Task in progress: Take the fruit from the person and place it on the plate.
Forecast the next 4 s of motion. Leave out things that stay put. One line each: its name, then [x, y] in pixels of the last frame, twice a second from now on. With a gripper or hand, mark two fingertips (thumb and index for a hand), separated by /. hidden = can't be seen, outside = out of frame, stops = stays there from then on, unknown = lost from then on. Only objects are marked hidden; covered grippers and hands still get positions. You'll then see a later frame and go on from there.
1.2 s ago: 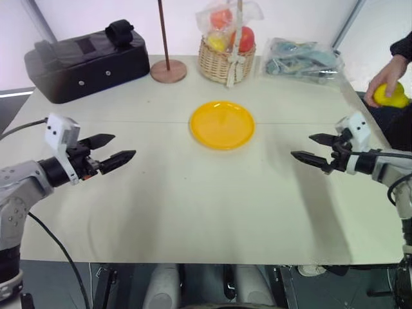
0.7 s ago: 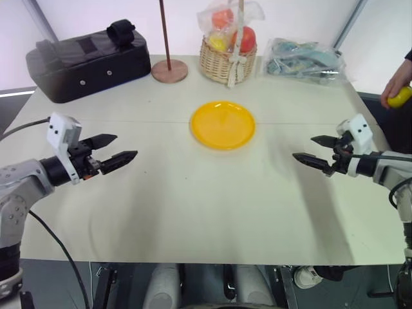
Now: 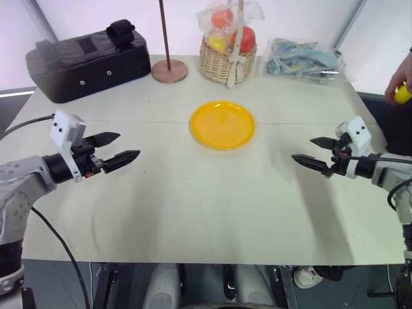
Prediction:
yellow pear: [404, 94] [334, 88] [252, 91] [187, 94] [185, 95] [182, 95] [194, 101] [210, 109] [231, 120]
left gripper: [140, 151]/[120, 135] [147, 146]/[127, 130] [155, 139]/[134, 125] [173, 127]/[152, 114] [189, 118]/[170, 105] [197, 110]/[183, 102] [205, 114]/[196, 109] [216, 123]/[208, 115] [219, 114]/[203, 103]
right gripper: [291, 156]/[310, 140] [285, 146]/[302, 129] [279, 134]/[293, 114] [271, 126]/[285, 104] [270, 128]/[285, 107] [270, 129]/[285, 109] [268, 133]/[284, 113] [269, 147]/[287, 128] [268, 149]/[286, 130]
person's hand: [409, 91]/[393, 105] [340, 86]/[314, 88] [258, 91]/[233, 84] [193, 94]/[168, 80] [191, 96]/[166, 82] [188, 96]/[164, 81] [275, 94]/[266, 88] [382, 120]/[373, 117] [394, 123]/[386, 123]

